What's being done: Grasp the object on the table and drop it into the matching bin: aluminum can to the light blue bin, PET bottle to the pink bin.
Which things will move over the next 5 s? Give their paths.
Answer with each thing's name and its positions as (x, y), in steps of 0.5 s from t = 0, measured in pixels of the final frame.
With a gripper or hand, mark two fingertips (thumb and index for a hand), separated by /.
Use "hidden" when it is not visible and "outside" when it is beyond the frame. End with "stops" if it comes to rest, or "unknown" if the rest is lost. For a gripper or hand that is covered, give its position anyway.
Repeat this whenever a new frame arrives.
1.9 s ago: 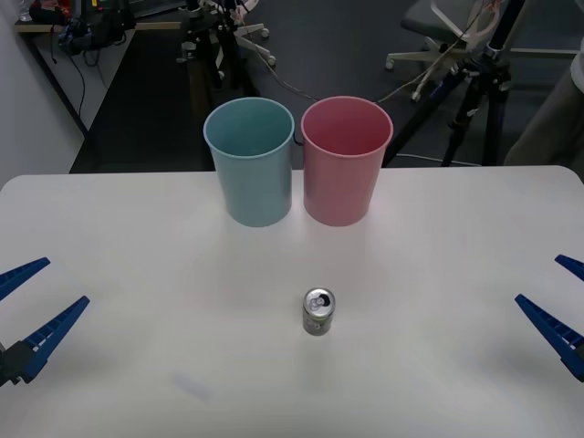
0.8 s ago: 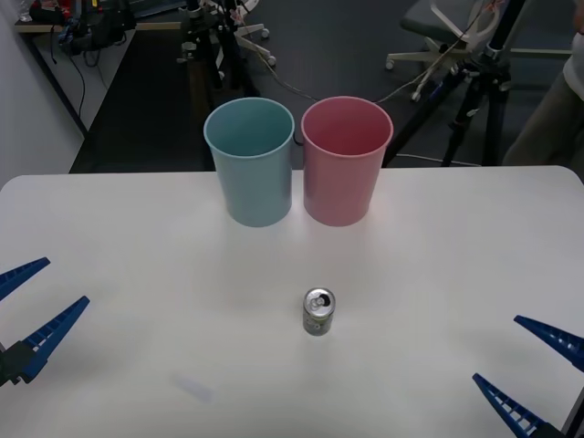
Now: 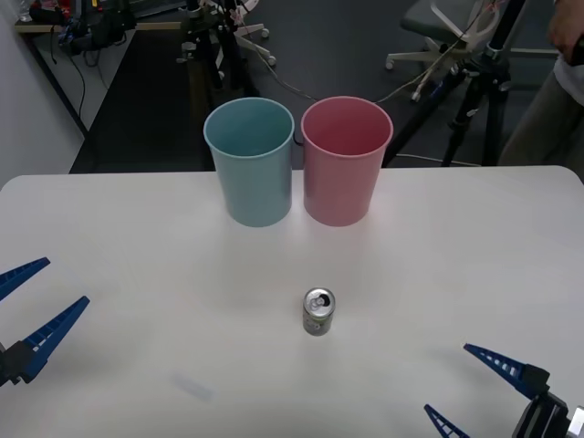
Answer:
aluminum can: (318, 311) (318, 311) (318, 311) (318, 311) (318, 311) (318, 311) (318, 311) (318, 311) (317, 312) (316, 311) (314, 299)
hand on the left: (579, 42)/(568, 60) (572, 34)/(553, 56) (560, 28)/(539, 52) (552, 23)/(531, 47) (543, 19)/(524, 43) (538, 16)/(519, 40) (534, 13)/(514, 39) (534, 12)/(514, 38) (534, 12)/(514, 37) (535, 10)/(514, 36) (539, 4)/(519, 26)
hand on the right: outside (580, 54)/(572, 58) (577, 49)/(567, 52) (573, 43)/(557, 46) (564, 40)/(549, 42) (558, 37)/(543, 38) (552, 34)/(538, 35) (550, 34)/(537, 34) (550, 34)/(537, 34) (552, 33)/(538, 33) (556, 27)/(542, 27)
robot's right gripper: (434, 407)/(470, 351) (394, 394)/(432, 342) (357, 375)/(396, 328) (331, 356)/(372, 314) (313, 340)/(354, 301) (294, 332)/(336, 295) (287, 323)/(329, 287) (284, 318)/(327, 283) (296, 308)/(316, 293) (304, 301)/(307, 299) (302, 290)/(305, 287)

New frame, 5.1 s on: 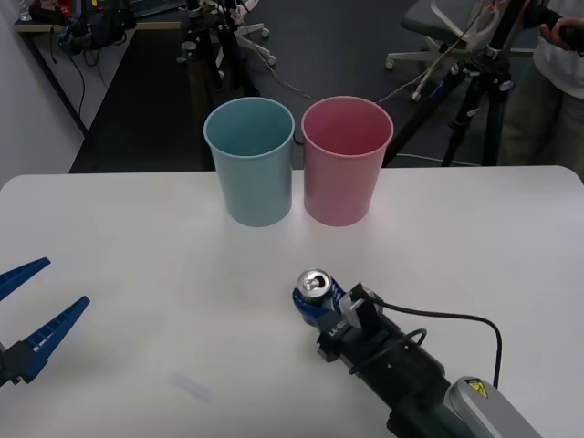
aluminum can: (314, 297) (312, 269) (307, 211) (301, 151) (294, 98) (279, 92) (264, 85) (253, 82) (251, 108) (248, 151) hidden
hand on the right: (557, 26)/(543, 26) (565, 13)/(551, 15) outside outside outside outside outside outside outside outside outside
robot's right gripper: (302, 286)/(305, 283) (299, 257)/(302, 254) (301, 203)/(305, 201) (304, 138)/(308, 136) (279, 79)/(282, 78) (253, 62)/(257, 61) (243, 65)/(247, 64) (241, 67)/(245, 65) (228, 72)/(254, 63) (213, 78)/(268, 58) (214, 77)/(269, 56)

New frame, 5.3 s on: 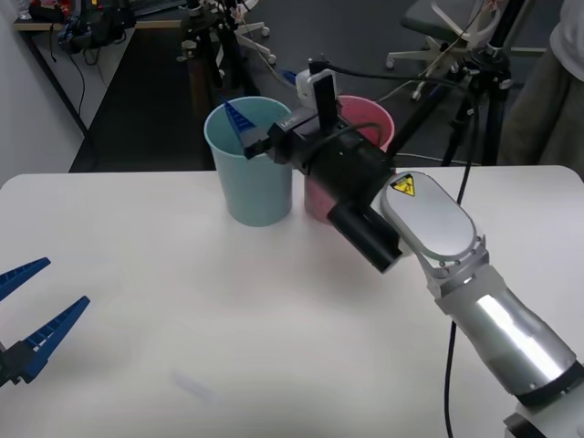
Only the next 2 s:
robot's right gripper: (230, 104)/(283, 77) (292, 169)/(335, 129) (400, 230)/(436, 186) (497, 270)/(533, 229) (535, 296)/(572, 256)

